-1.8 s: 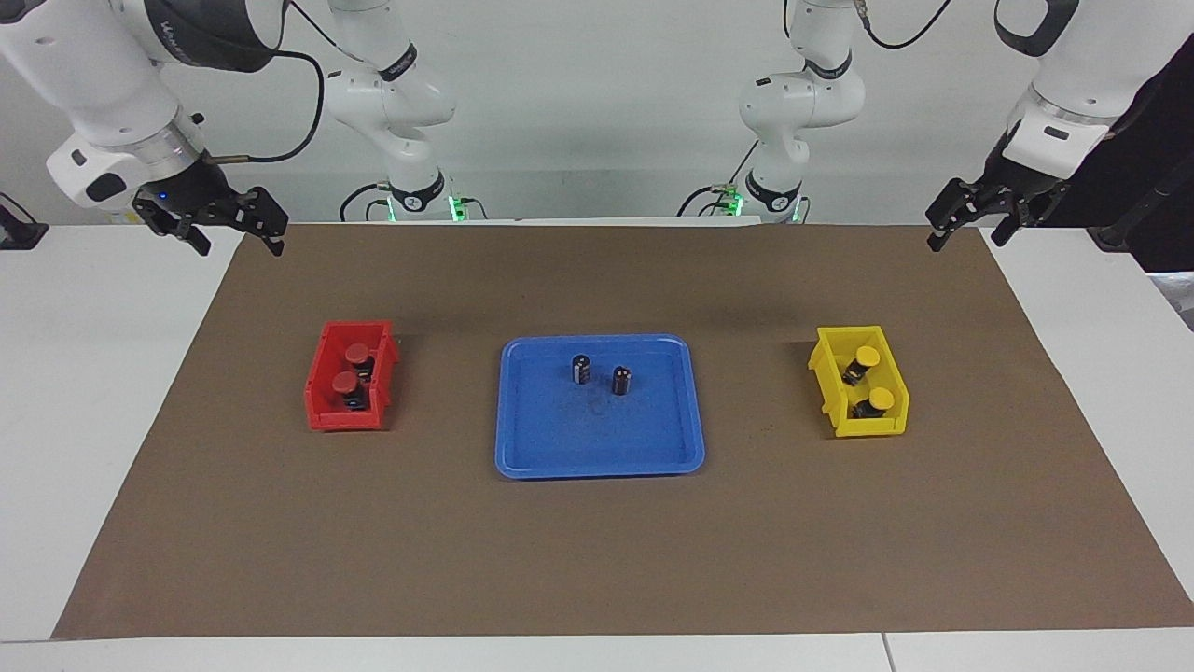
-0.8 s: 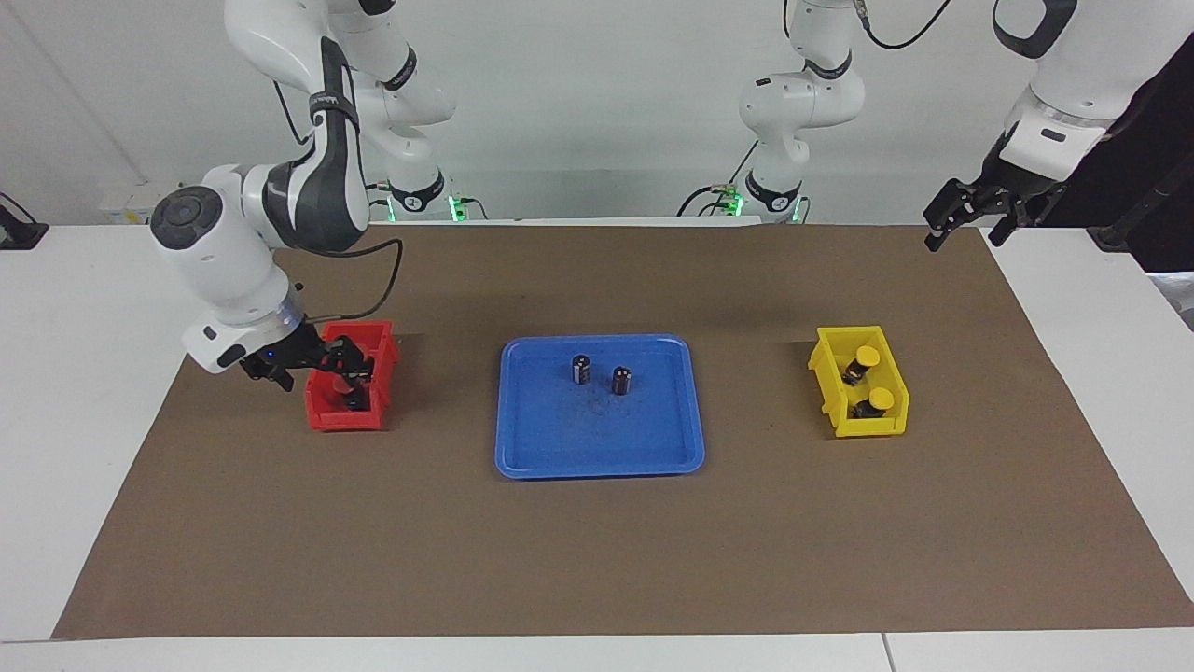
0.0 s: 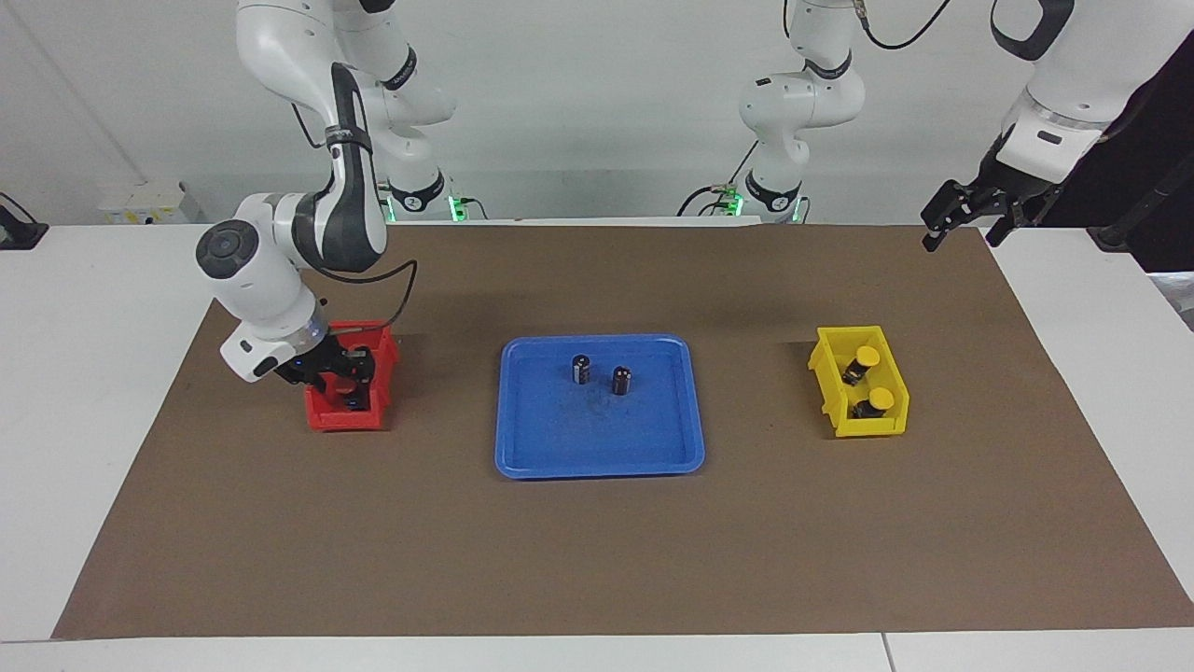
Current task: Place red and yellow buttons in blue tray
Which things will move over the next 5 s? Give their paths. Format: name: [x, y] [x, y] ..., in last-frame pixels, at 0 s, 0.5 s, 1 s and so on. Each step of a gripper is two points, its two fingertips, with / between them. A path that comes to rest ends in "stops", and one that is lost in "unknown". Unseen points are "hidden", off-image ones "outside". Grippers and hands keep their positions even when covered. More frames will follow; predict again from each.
red push button: [349, 390] [349, 390] [348, 390] [351, 364] [431, 385] [525, 416] [539, 416] [568, 414] stops
robot's left gripper: [933, 246]/[992, 241] [933, 246]/[992, 241] [933, 246]/[992, 241] [933, 246]/[992, 241] [933, 246]/[992, 241] [898, 264]/[956, 260] [862, 322]/[914, 318] [861, 355]/[897, 352] [856, 359]/[891, 356] [852, 360]/[887, 357] [855, 362]/[882, 360]
robot's right gripper: [324, 389]/[364, 387] [330, 391]/[361, 390] [334, 391]/[357, 389] [321, 359]/[347, 356] [476, 366]/[502, 363] [510, 417]/[534, 415] [526, 415]/[550, 414] [556, 416]/[579, 415] [561, 415]/[590, 414] [495, 403]/[544, 403] [341, 358]/[389, 356]

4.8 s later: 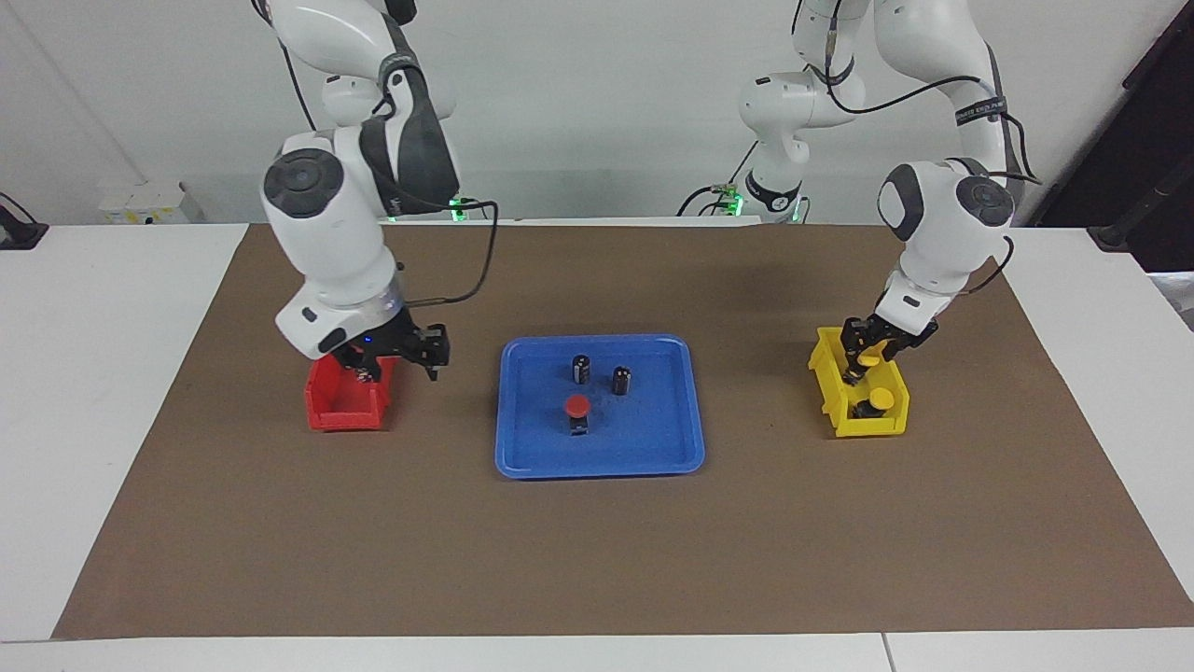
red push button: [360, 362] [360, 362] [360, 362] [360, 362] [360, 362] [359, 361] [351, 353] [381, 348] [478, 383] [532, 426] [524, 425]
yellow push button: [860, 364] [861, 363] [879, 334] [816, 343] [660, 382] [635, 420] [628, 418] stops
robot's left gripper: [852, 361]/[886, 359] [857, 363]/[878, 361] [875, 336]/[897, 334] [816, 332]/[840, 328] [654, 379]/[676, 375] [630, 421]/[648, 411] [623, 420]/[639, 408] [624, 423]/[642, 409] [641, 403]/[683, 375] [821, 346]/[877, 335] [851, 378]/[899, 374]
robot's right gripper: [383, 378]/[434, 376] [332, 354]/[375, 352] [333, 356]/[371, 354] [332, 360]/[369, 357] [336, 361]/[371, 358] [343, 362]/[370, 360] [338, 353]/[361, 351] [349, 339]/[377, 336] [473, 380]/[499, 379] [516, 423]/[541, 422] [509, 425]/[533, 424]

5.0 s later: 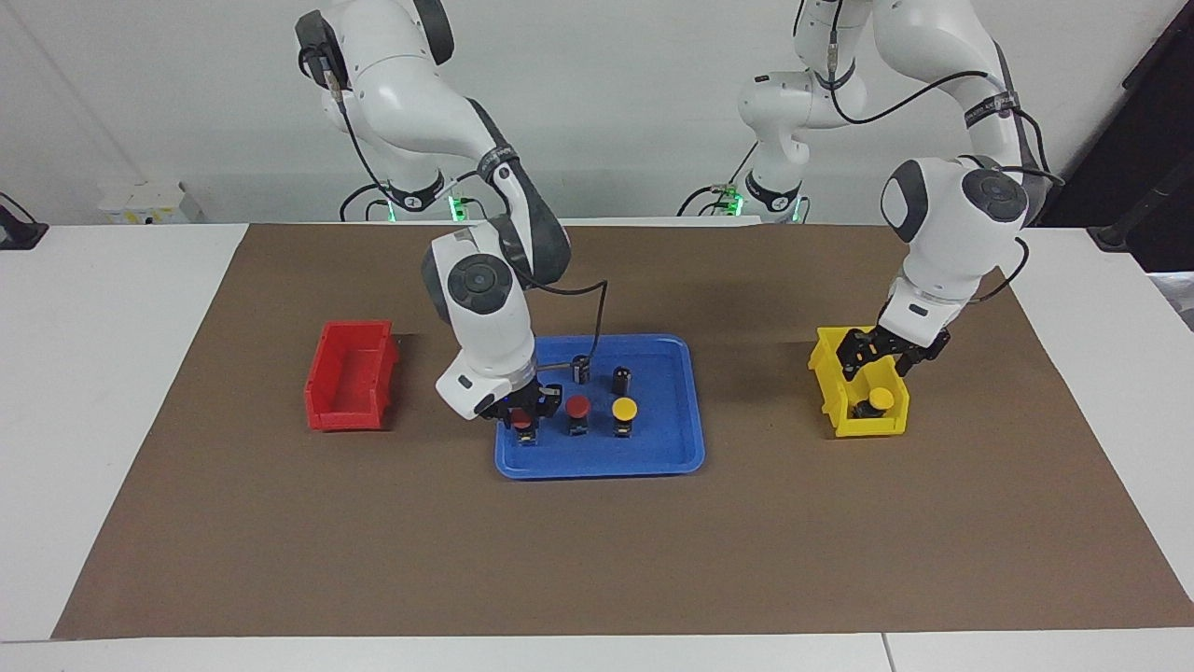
yellow push button: [873, 403] [873, 403] [873, 403] [873, 403] [868, 362] [705, 400] [684, 429] [667, 429] stops
robot's left gripper: [850, 378]/[899, 373] [868, 393]/[907, 388] [862, 409]/[898, 404] [867, 410]/[888, 407] [862, 363]/[887, 359] [694, 405]/[717, 400] [672, 439]/[694, 434] [657, 435]/[678, 431] [650, 431]/[672, 427] [670, 428]/[722, 415] [797, 305]/[857, 291]
robot's right gripper: [509, 425]/[534, 424] [504, 423]/[536, 423] [415, 384]/[477, 388] [251, 266]/[318, 274] [165, 232]/[233, 237] [185, 237]/[253, 241] [197, 238]/[268, 242] stops

